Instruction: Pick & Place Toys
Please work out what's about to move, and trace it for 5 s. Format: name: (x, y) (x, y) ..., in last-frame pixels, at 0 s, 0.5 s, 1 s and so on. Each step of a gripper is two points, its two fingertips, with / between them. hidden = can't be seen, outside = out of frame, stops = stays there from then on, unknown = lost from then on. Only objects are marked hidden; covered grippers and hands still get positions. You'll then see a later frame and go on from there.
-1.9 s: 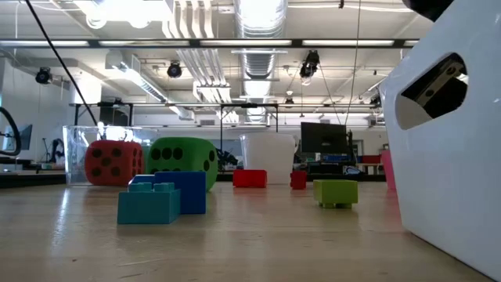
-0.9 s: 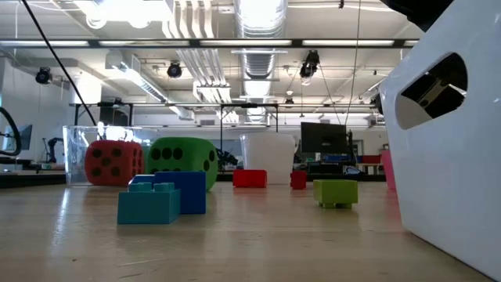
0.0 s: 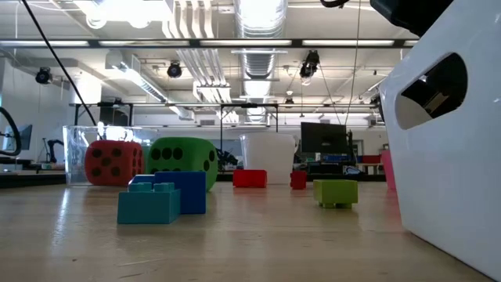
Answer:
robot's left gripper: outside outside outside outside outside outside outside (165, 50)/(190, 24) (170, 92)/(199, 77) (169, 121)/(199, 113) (161, 133)/(195, 127)
robot's right gripper: outside outside outside outside outside outside outside/(487, 49) outside/(414, 33) outside/(374, 28) outside/(375, 35) (399, 9)/(378, 43)

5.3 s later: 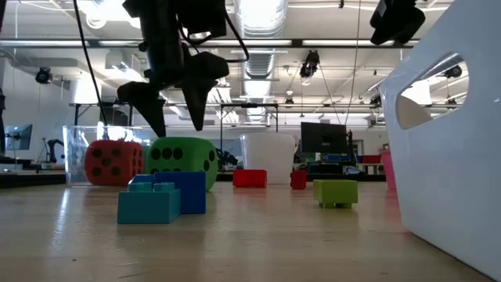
green foam die: (182, 164) (183, 164) (184, 164) (184, 164) (187, 164) (189, 164) (199, 163) (207, 162) (210, 163) (217, 156) (224, 119)
robot's left gripper: (164, 139)/(199, 131) (170, 143)/(204, 134) (170, 147)/(203, 142) (167, 152)/(197, 149) (170, 152)/(200, 148) (177, 127)/(208, 113) (165, 160)/(201, 142) (181, 169)/(213, 142) (190, 162)/(207, 147) (200, 151)/(215, 136) (210, 110)/(222, 96)

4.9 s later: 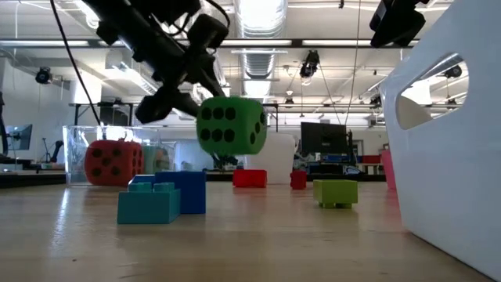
green foam die: (232, 126) (191, 92) (167, 103) (145, 113) (140, 119) (140, 125) stops
robot's left gripper: (214, 120)/(226, 105) (176, 87)/(186, 75) (143, 95)/(154, 89) (133, 103)/(144, 98) (129, 108)/(139, 103) (127, 119)/(138, 114) (129, 117)/(140, 111) (125, 119)/(136, 113) (118, 122)/(141, 111) (113, 125)/(144, 110) (112, 124)/(144, 110)
robot's right gripper: (401, 17)/(379, 50) (354, 20)/(350, 46) (320, 13)/(324, 40) (322, 10)/(325, 39) stops

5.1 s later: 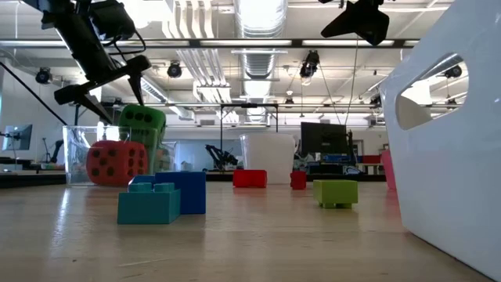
robot's left gripper: (112, 124)/(143, 110) (110, 119)/(141, 105) (124, 93)/(146, 78) (140, 52)/(148, 41) (123, 11)/outside (106, 15)/outside (15, 30)/(19, 14) outside outside outside outside
robot's right gripper: (323, 8)/(326, 38) (324, 8)/(325, 38) (324, 8)/(325, 38) (316, 17)/(321, 42) (307, 26)/(317, 48) (307, 27)/(317, 49) (311, 30)/(320, 51) (316, 36)/(323, 55) stops

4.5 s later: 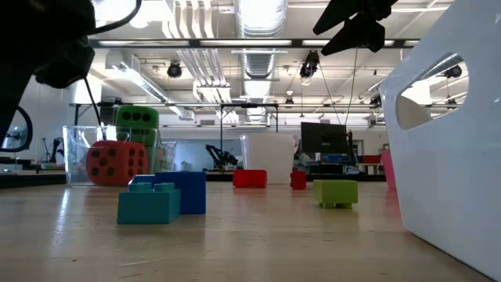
robot's left gripper: outside outside outside outside (63, 88)/(81, 70) outside outside outside outside outside outside
robot's right gripper: (318, 38)/(325, 57) (318, 37)/(325, 56) (318, 37)/(325, 56) (318, 37)/(325, 56) (312, 7)/(314, 36) outside outside outside outside outside outside

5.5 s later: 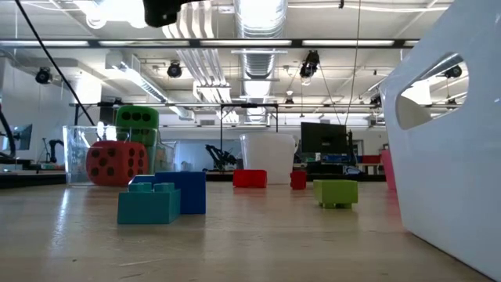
robot's left gripper: outside (191, 9)/outside (189, 9)/outside (188, 9)/outside (185, 8)/outside (184, 9)/outside (183, 9)/outside (183, 9)/outside (181, 15)/outside (182, 32)/outside (176, 22)/outside
robot's right gripper: outside (421, 53)/(430, 62) (445, 118)/(457, 123) (445, 149)/(456, 151) (440, 165)/(446, 167) (451, 179)/(450, 179) (450, 179)/(449, 180) (447, 177)/(446, 179) (447, 170)/(449, 174) (392, 82)/(409, 106) (308, 91)/(324, 106)

